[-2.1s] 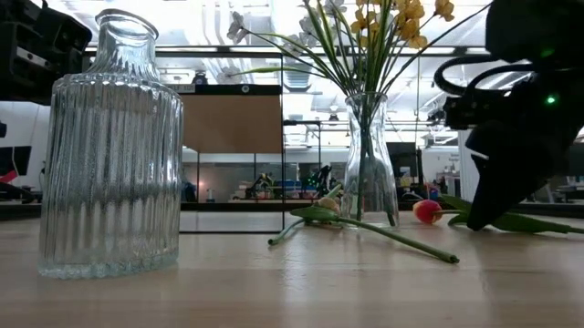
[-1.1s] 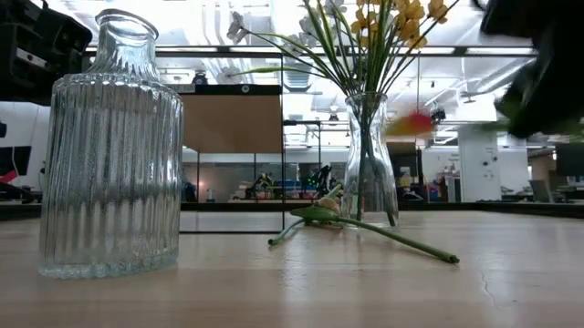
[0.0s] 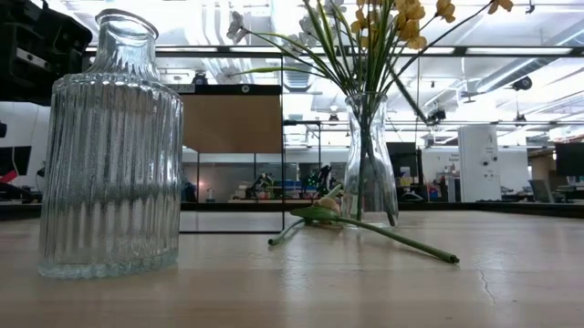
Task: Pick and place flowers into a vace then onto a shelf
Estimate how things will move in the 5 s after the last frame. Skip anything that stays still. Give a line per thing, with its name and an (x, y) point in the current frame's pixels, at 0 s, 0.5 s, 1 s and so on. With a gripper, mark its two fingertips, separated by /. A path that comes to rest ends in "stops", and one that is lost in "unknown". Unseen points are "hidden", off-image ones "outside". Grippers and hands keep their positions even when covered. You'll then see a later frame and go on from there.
red and yellow tulip: (376, 32) (351, 5) (351, 5) (356, 7) (370, 20) (388, 27) (387, 27) (385, 25) (383, 23) (385, 28) (386, 33)
smooth glass vase with yellow and white flowers: (370, 150) (370, 150) (370, 150) (370, 150) (380, 151) (411, 153) stops

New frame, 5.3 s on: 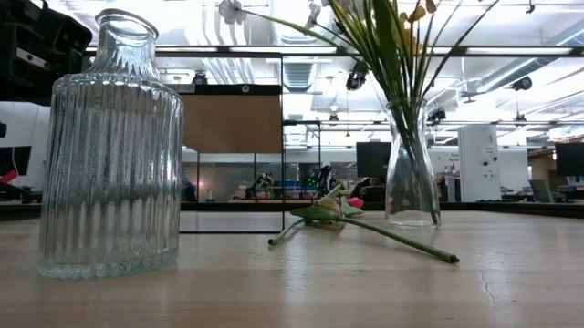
red and yellow tulip: (387, 36) (387, 43) (388, 49) (388, 50) (388, 50) (388, 50) (388, 50) (388, 50) (388, 50) (386, 54) (385, 59)
right gripper: outside outside outside outside outside outside (468, 97)/(474, 102) (454, 93)/(460, 104) (426, 107)/(438, 119) (399, 124)/(421, 133) (387, 136)/(412, 142)

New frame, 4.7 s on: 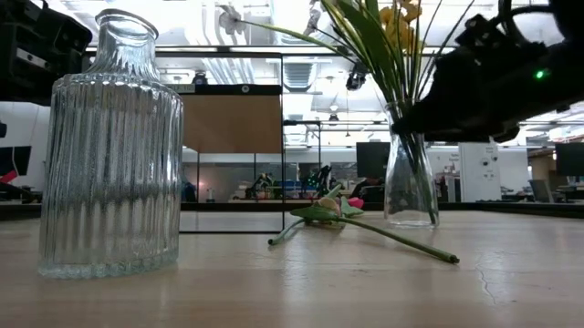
red and yellow tulip: (385, 56) (385, 60) (389, 63) (392, 72) (391, 89) (405, 106) (408, 110) (408, 112) (409, 113) stops
smooth glass vase with yellow and white flowers: (409, 154) (410, 155) (414, 155) (417, 154) (414, 156) (425, 162) (431, 162) stops
right gripper: (391, 128)/(415, 137) (384, 141)/(411, 146) (388, 136)/(414, 141) (391, 135)/(417, 139) (389, 141)/(416, 144) (400, 148)/(426, 150) (406, 148)/(433, 149) (411, 146)/(437, 147) (415, 144)/(440, 144) (421, 137)/(445, 140) (426, 130)/(450, 136)

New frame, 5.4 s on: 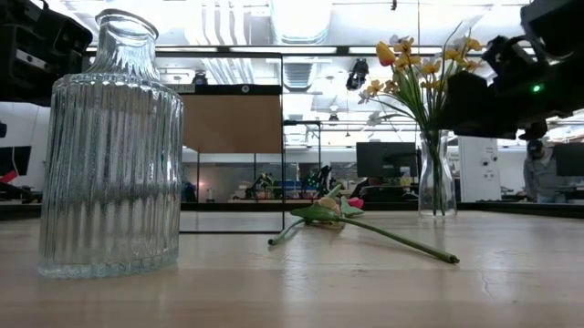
peach flower with green stem: (360, 225) (360, 225) (360, 225) (360, 225) (360, 225) (360, 225) (360, 225) (360, 225) (366, 215) (393, 168) (420, 120)
dark red tulip: (312, 215) (312, 215) (312, 215) (312, 215) (312, 215) (312, 215) (312, 215) (312, 215) (309, 216) (296, 218) (283, 221)
right gripper: (431, 124)/(454, 132) (430, 106)/(454, 124) (434, 77)/(446, 110) (401, 78)/(417, 111) (356, 114)/(388, 136) (331, 147)/(369, 163) (320, 180)/(360, 188) (329, 211)/(365, 210) (341, 225)/(372, 217) (367, 173)/(387, 168) (393, 121)/(403, 118)

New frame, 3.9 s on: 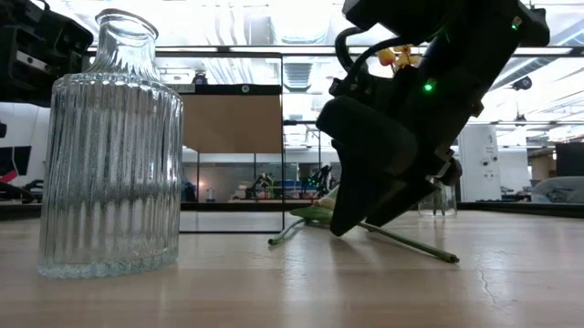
peach flower with green stem: (360, 225) (387, 177) (414, 129) (429, 87) (421, 43) (366, 8) (259, 6) (151, 4) (134, 5) (129, 7) (109, 9)
dark red tulip: (312, 215) (299, 218) (285, 221) (278, 222) stops
right gripper: (336, 235)/(369, 227) (362, 183)/(384, 178) (388, 132)/(400, 128) (400, 86)/(406, 85) (398, 63)/(404, 62) outside outside outside outside outside outside

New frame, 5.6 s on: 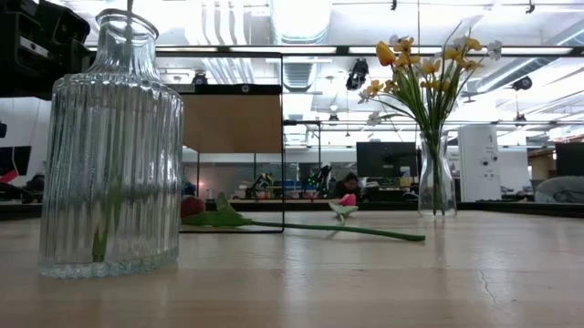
pink rose: (344, 210) (344, 210) (344, 210) (342, 210) (343, 210) (380, 213) (416, 165) (414, 93) (423, 38) (465, 20) (321, 14)
right gripper: outside (307, 129)/(330, 133) (321, 198)/(351, 200) (323, 209)/(349, 211) (328, 216)/(349, 218) (366, 219)/(376, 218) (393, 168)/(399, 167) (390, 93)/(397, 94) (397, 36)/(405, 39) outside outside

